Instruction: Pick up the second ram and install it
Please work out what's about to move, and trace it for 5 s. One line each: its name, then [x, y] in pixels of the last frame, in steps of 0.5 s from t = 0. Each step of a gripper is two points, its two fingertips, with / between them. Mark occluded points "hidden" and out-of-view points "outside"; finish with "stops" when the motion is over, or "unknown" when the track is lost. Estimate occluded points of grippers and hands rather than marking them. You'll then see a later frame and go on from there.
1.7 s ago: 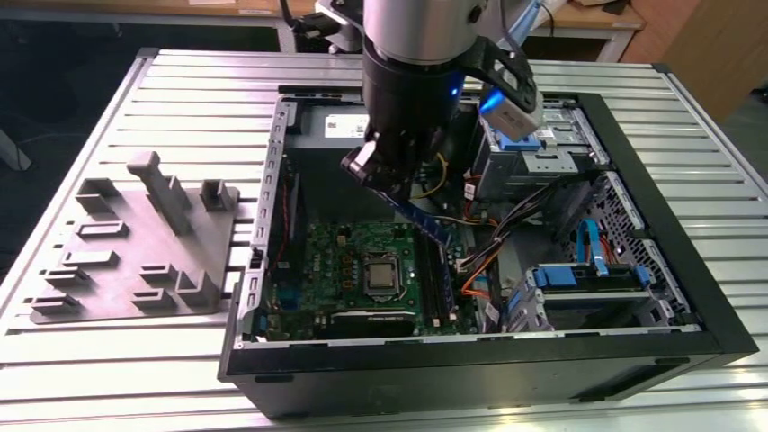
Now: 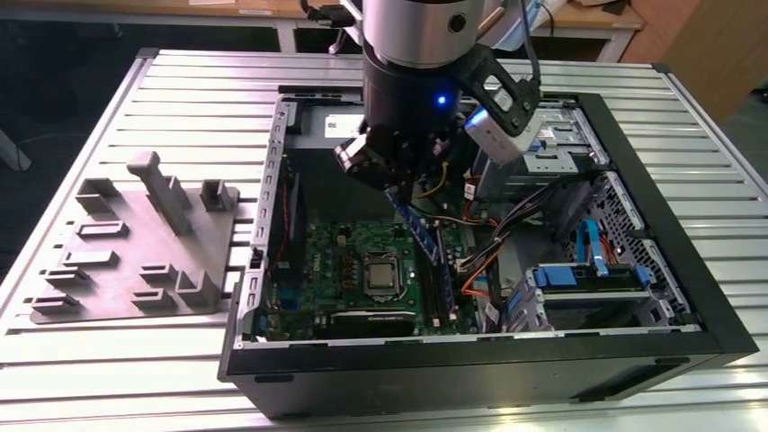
RAM stick: [406, 209] [406, 209] [406, 210] [406, 211] [406, 212] [406, 213] [407, 217] [408, 221] [408, 225] [411, 228] [416, 230]
gripper: [403, 209]/[401, 209] [403, 210]/[402, 210] [404, 211]/[403, 211] [405, 211]/[403, 212] [405, 212]/[404, 212] [405, 212]/[404, 212] [407, 214]/[406, 214] [407, 219]/[406, 219] [407, 224]/[406, 224] [411, 225]/[410, 226] [418, 226]/[417, 227]

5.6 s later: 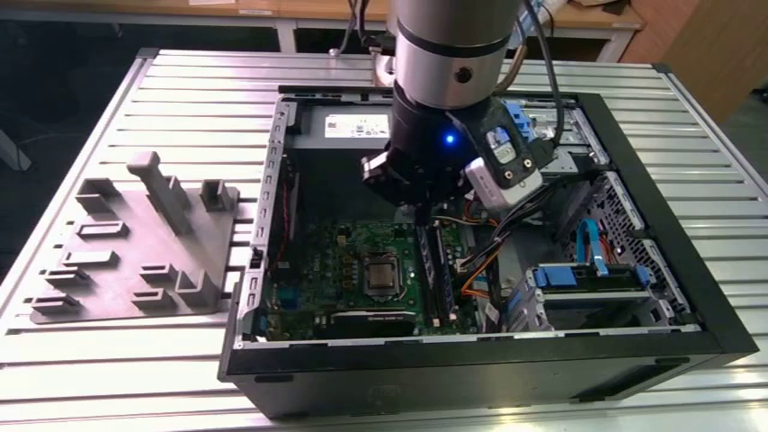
RAM stick: [424, 233] [423, 236] [422, 239] [421, 242] [421, 245] [420, 247] [421, 250] [424, 252] [428, 253] [431, 255] [433, 257]
gripper: [424, 229]/[422, 229] [423, 232]/[422, 233] [423, 236]/[422, 236] [422, 240]/[421, 240] [422, 243]/[421, 243] [422, 246]/[420, 246] [424, 249]/[422, 249] [431, 250]/[430, 250] [436, 251]/[435, 251] stops

